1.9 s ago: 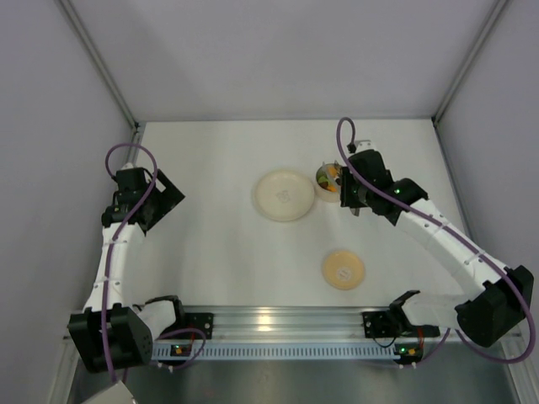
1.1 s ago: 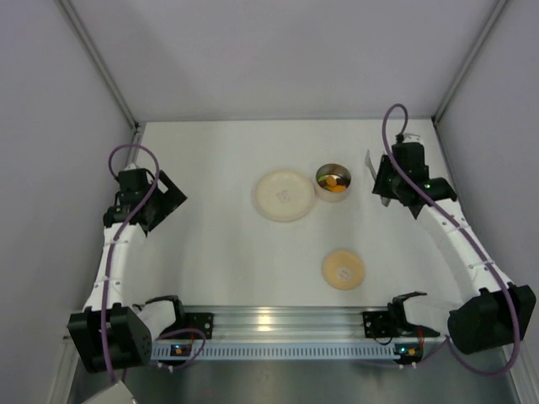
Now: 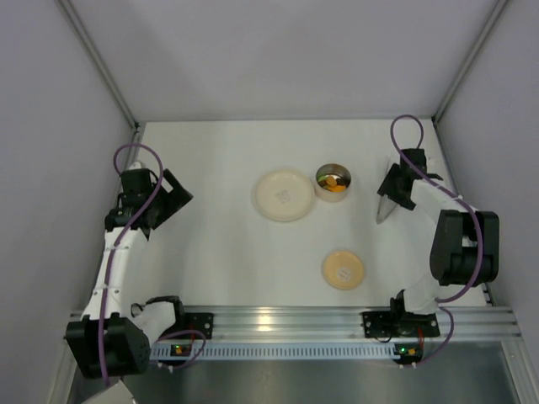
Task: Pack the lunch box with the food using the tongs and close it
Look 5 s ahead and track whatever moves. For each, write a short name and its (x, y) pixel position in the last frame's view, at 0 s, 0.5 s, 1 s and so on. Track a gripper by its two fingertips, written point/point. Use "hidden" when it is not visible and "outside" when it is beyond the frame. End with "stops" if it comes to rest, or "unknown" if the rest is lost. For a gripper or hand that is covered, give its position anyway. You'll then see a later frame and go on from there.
round tan lid: (344, 269) (344, 269) (344, 269) (344, 269) (338, 273) (328, 280) (324, 282) (320, 276) (315, 264) (314, 250) (317, 222)
right gripper: (378, 193)/(403, 205) (379, 191)/(405, 205) (372, 206)/(397, 219) (351, 248)/(374, 261) (341, 255)/(362, 268) (330, 261)/(349, 271) (330, 268)/(345, 273) (333, 269)/(341, 272) (332, 263)/(338, 265) (331, 250)/(336, 252) (334, 224)/(338, 227)

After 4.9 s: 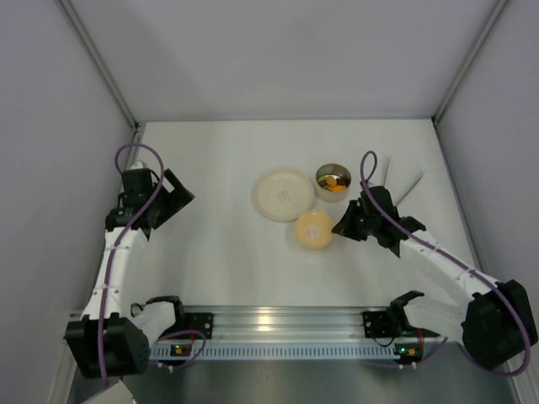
round tan lid: (315, 229) (329, 182) (331, 176) (335, 174) (334, 174) (334, 174) (332, 175) stops
right gripper: (332, 231)/(336, 233) (345, 187)/(349, 190) (346, 180)/(350, 183) (349, 179)/(353, 181) (349, 178)/(353, 181) (348, 179)/(352, 182) (346, 180)/(350, 183) (345, 182)/(349, 184) (342, 182)/(349, 187) (341, 170)/(349, 176) (341, 155)/(349, 160)

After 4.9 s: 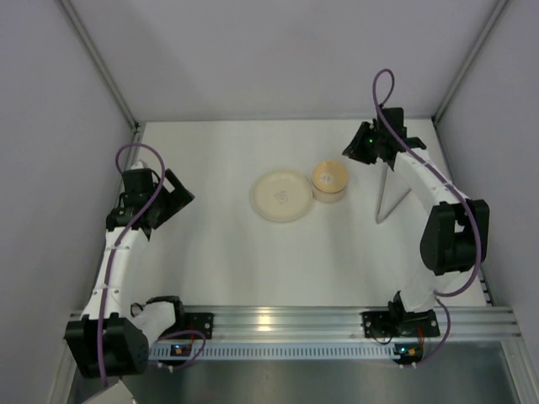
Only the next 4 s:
left gripper: (169, 169)/(195, 197) (169, 169)/(195, 197) (169, 169)/(195, 197) (169, 169)/(195, 197) (169, 169)/(195, 197) (169, 169)/(195, 197) (169, 169)/(195, 197) (170, 169)/(195, 197) (192, 171)/(214, 200)
right gripper: (342, 153)/(350, 158) (336, 164)/(344, 167) (332, 167)/(341, 171) (326, 169)/(337, 173) (318, 172)/(331, 174) (317, 173)/(330, 175) (316, 174)/(328, 175) (317, 177)/(329, 178) (341, 175)/(358, 180)

